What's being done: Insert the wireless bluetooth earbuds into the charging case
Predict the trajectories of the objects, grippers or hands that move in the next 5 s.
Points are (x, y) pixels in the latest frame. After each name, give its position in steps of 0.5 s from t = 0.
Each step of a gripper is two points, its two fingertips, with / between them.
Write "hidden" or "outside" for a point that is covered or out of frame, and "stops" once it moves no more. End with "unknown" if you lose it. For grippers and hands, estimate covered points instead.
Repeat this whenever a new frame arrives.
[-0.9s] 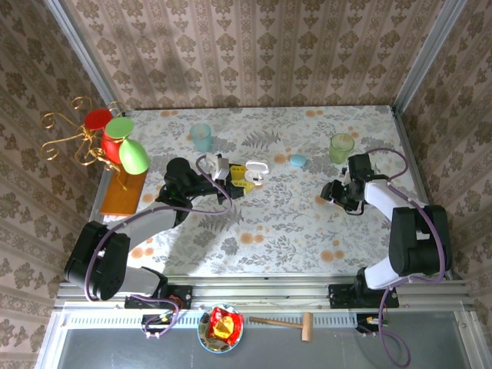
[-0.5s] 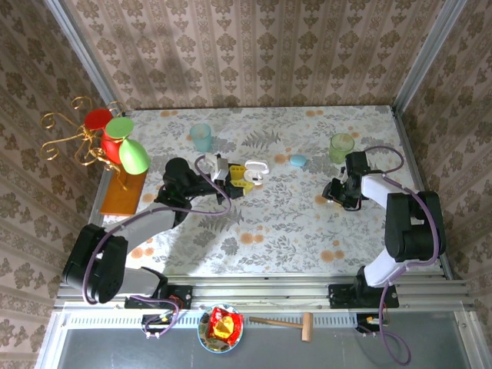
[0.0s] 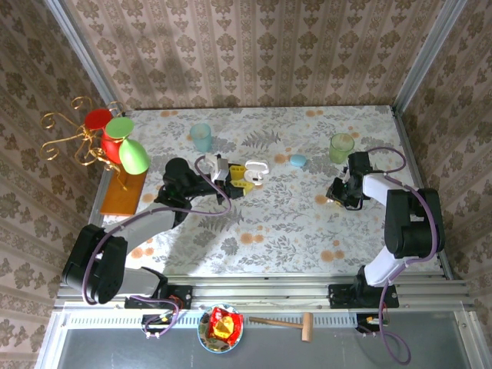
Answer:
white earbud: (330, 201) (331, 201) hidden hidden hidden hidden hidden hidden hidden (264, 172) hidden
robot's left gripper: (251, 175)/(252, 183) (252, 175)/(254, 183) (255, 172)/(257, 179) stops
robot's right gripper: (330, 196)/(335, 199) (331, 196)/(334, 198) (310, 176)/(314, 176) (268, 166)/(272, 165) (257, 170)/(261, 169) (258, 165)/(261, 164) (257, 165)/(261, 164) (254, 167)/(261, 165) (260, 164)/(275, 160) (263, 153)/(278, 152) (268, 160)/(287, 158)

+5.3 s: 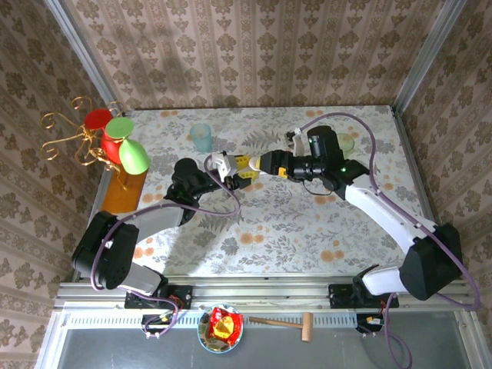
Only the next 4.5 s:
white oval charging case: (257, 164) (251, 158) (262, 155) (291, 178) (298, 187) stops
robot's left gripper: (254, 162)/(257, 170) (249, 158)/(253, 165) (244, 153)/(255, 176) (241, 175)/(253, 201) (239, 182)/(250, 207) (211, 173)/(232, 190) (167, 168)/(195, 174) (155, 174)/(182, 177) (152, 174)/(178, 176) (151, 174)/(177, 175)
robot's right gripper: (258, 164)/(273, 169) (255, 159)/(256, 163) (265, 155)/(266, 159) (293, 175)/(296, 178) (297, 182)/(305, 190) (314, 170)/(337, 179) (329, 164)/(357, 165) (328, 169)/(355, 169) stops

